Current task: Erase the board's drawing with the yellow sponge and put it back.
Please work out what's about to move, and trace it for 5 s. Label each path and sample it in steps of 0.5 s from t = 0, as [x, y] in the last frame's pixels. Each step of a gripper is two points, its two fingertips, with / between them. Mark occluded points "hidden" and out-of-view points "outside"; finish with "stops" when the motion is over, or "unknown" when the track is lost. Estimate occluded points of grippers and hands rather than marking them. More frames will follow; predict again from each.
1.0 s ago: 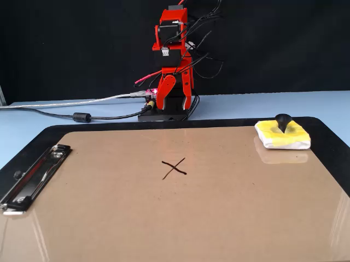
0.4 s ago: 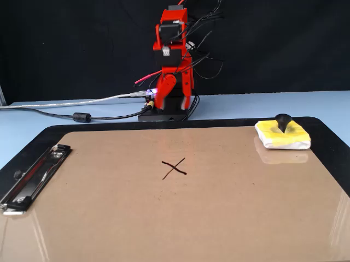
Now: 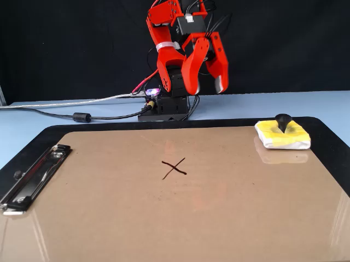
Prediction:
yellow sponge with black knob: [283, 134] [283, 134] [283, 134] [246, 128] [210, 123] [169, 130] [166, 159] [166, 164] [166, 160] [162, 160] [164, 163]
red robot gripper: [195, 94]/[220, 92] [275, 112]/[294, 99] [285, 134]/[301, 123] [245, 128]/[261, 121] [204, 122]/[221, 118] [159, 127]/[176, 128] [155, 157]/[172, 158] [155, 164]/[171, 164] [156, 161]/[171, 161] [152, 162]/[165, 163] [155, 166]/[168, 166]

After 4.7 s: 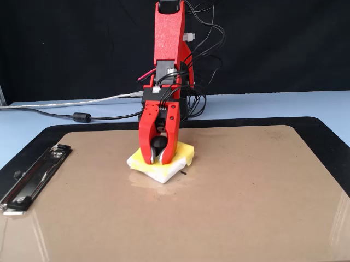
yellow sponge with black knob: [161, 160] [167, 165] [173, 170] [177, 174] [174, 169] [170, 165] [168, 157] [185, 144] [258, 127] [270, 128] [281, 129]
red robot gripper: [151, 163]/[163, 163] [158, 168]/[171, 168] [165, 173]/[178, 173] [170, 176]/[183, 175] [166, 171]/[179, 171] [162, 167]/[174, 166] [159, 159]/[171, 159] [179, 144]/[190, 143] [251, 125]/[263, 119] [212, 120]/[230, 115] [173, 114]/[196, 112]

